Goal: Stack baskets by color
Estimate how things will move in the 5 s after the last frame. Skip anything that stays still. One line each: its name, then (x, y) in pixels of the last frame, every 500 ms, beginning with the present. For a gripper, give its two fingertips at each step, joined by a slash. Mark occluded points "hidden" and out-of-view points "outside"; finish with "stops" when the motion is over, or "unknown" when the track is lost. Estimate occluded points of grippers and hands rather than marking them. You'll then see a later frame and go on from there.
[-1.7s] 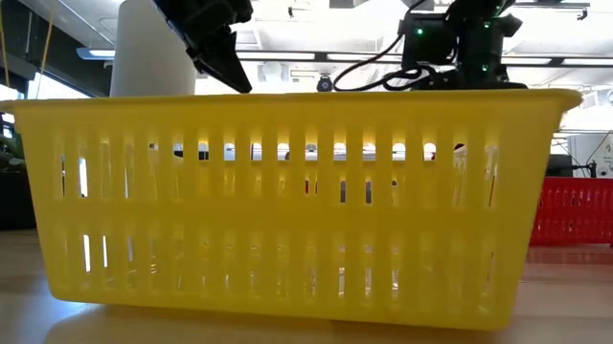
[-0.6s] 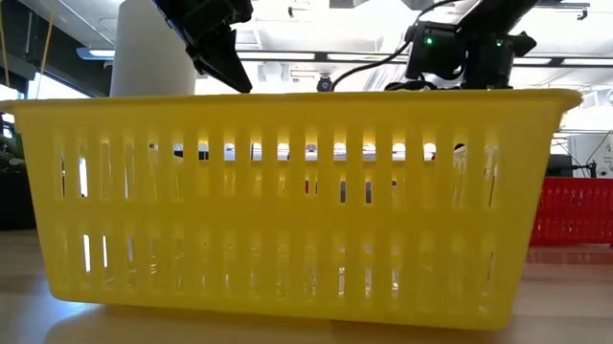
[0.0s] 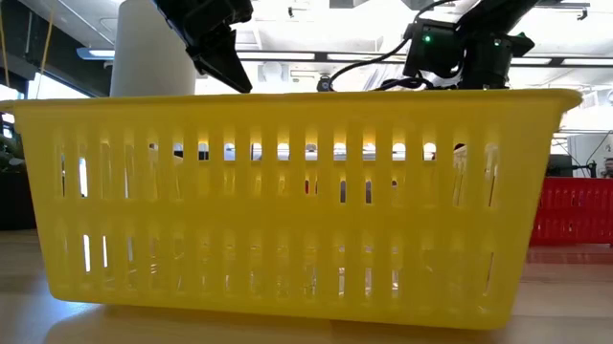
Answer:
yellow slotted basket: hidden hidden hidden hidden hidden hidden (371, 129) (332, 65) (293, 59) (272, 87) (257, 120)
robot's left gripper: (248, 93)/(250, 90) (248, 93)/(250, 90) (248, 93)/(249, 90) (248, 93)/(249, 90) (244, 96)/(245, 94) (243, 96)/(244, 94) (230, 99)/(230, 97) (209, 79)/(210, 76) (190, 70)/(193, 68) (176, 79)/(178, 78) (175, 80)/(177, 79)
robot's right gripper: (451, 193)/(449, 193) (456, 213)/(456, 213) (447, 205)/(447, 205) (439, 199)/(439, 199) (426, 194)/(426, 194) (412, 164)/(412, 164) (377, 105)/(377, 105) (342, 45)/(342, 45) (298, 43)/(298, 43) (254, 62)/(254, 62) (239, 105)/(239, 105)

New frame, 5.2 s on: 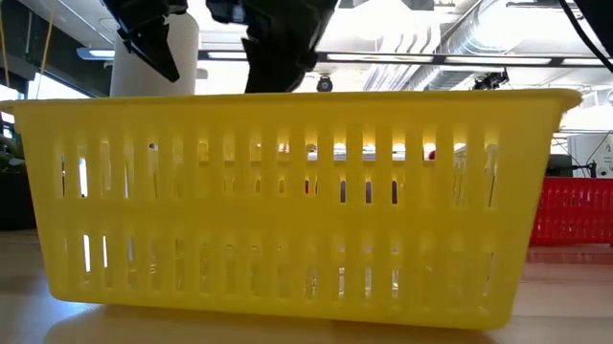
yellow slotted basket: (251, 134) (283, 158) (287, 174) hidden hidden hidden hidden hidden hidden hidden hidden
robot's left gripper: (175, 80)/(177, 79) (174, 80)/(176, 79) (174, 80)/(176, 79) (174, 80)/(176, 79) (176, 80)/(176, 77) (186, 80)/(187, 76) (204, 100)/(205, 99) (226, 120)/(225, 121) (238, 129)/(238, 130) (250, 127)/(248, 128) (259, 153)/(257, 154)
robot's right gripper: (244, 124)/(244, 124) (279, 140)/(279, 140) (284, 141)/(284, 141) (279, 130)/(284, 136) (308, 85)/(313, 88) (340, 88)/(342, 86) (337, 85)/(339, 81) (337, 85)/(339, 81) (339, 82)/(340, 77) (421, 99)/(421, 93) (434, 124)/(438, 120)

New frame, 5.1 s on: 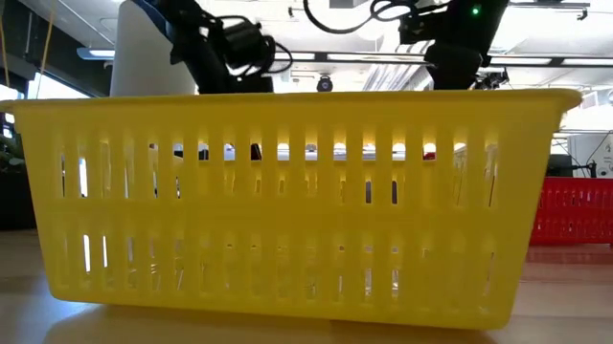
red slotted basket: hidden hidden hidden hidden (278, 164) (297, 139) (309, 124) (324, 122) (340, 129) (356, 136) (404, 118)
robot's left gripper: (258, 161)/(256, 162) (259, 190)/(258, 193) (257, 193)/(257, 193) (258, 186)/(258, 186) (261, 146)/(261, 146) (268, 114)/(268, 114) (274, 105)/(274, 105) (281, 98)/(281, 98) (288, 92)/(289, 93) stops
robot's right gripper: (432, 123)/(436, 119) (431, 123)/(435, 120) (406, 115)/(412, 115) (385, 105)/(393, 107) (346, 79)/(357, 85) (337, 82)/(352, 90) (328, 103)/(344, 110) (337, 116)/(338, 116) (346, 122)/(346, 122) (371, 129)/(371, 129) (407, 103)/(407, 103)

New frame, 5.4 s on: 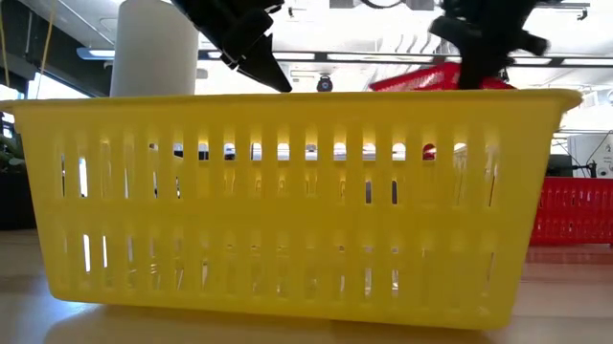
red slotted basket: (443, 103) (503, 124) (543, 137) (568, 165) (571, 176) (573, 177) (572, 187) (571, 199) (571, 206) stops
robot's left gripper: (285, 90)/(289, 91) (283, 92)/(286, 93) (283, 92)/(287, 93) (282, 92)/(286, 94) (280, 94)/(284, 96) (280, 95)/(283, 96) (280, 95)/(283, 97) (278, 99)/(282, 100) (274, 103)/(280, 102) (276, 105)/(283, 100) (277, 105)/(284, 99)
robot's right gripper: (459, 99)/(459, 99) (518, 124)/(518, 124) (542, 147)/(542, 147) (564, 170)/(564, 170) (563, 173)/(563, 173) (583, 175)/(583, 176) (572, 175)/(582, 177) (548, 151)/(561, 155) (544, 128)/(549, 135) (518, 77)/(513, 91) (500, 10)/(492, 31)

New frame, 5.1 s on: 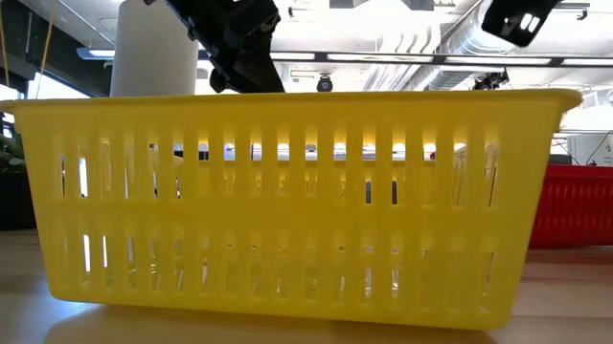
translucent gray basket: hidden hidden hidden hidden hidden hidden hidden hidden (603, 189) (601, 176) (577, 109)
robot's right gripper: outside/(492, 13) (610, 3)/(579, 27) outside outside outside outside outside outside outside outside outside

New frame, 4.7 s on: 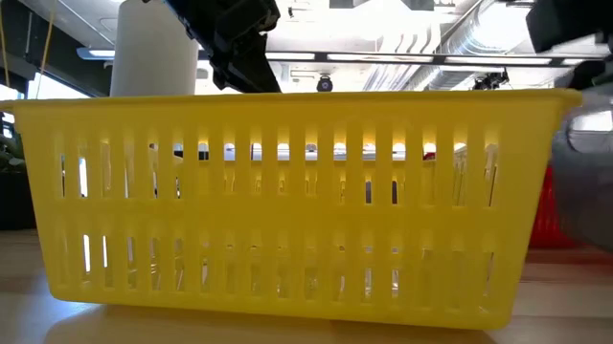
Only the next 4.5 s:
translucent gray basket: (600, 167) (561, 70) (507, 41) (418, 78) (371, 96) (363, 94) (357, 97) (357, 121) (356, 145) (357, 166)
robot's left gripper: (276, 105)/(281, 100) (277, 104)/(279, 102) (271, 104)/(273, 104) (247, 83)/(250, 83) (244, 88)/(246, 88) (243, 93)/(247, 91) stops
robot's right gripper: outside (601, 77)/(601, 77) (459, 24)/(459, 24) (379, 75)/(379, 75) (356, 90)/(356, 90) (358, 85)/(358, 85) (363, 88)/(363, 88) (358, 118)/(358, 118) (356, 138)/(356, 138) (358, 149)/(358, 149)

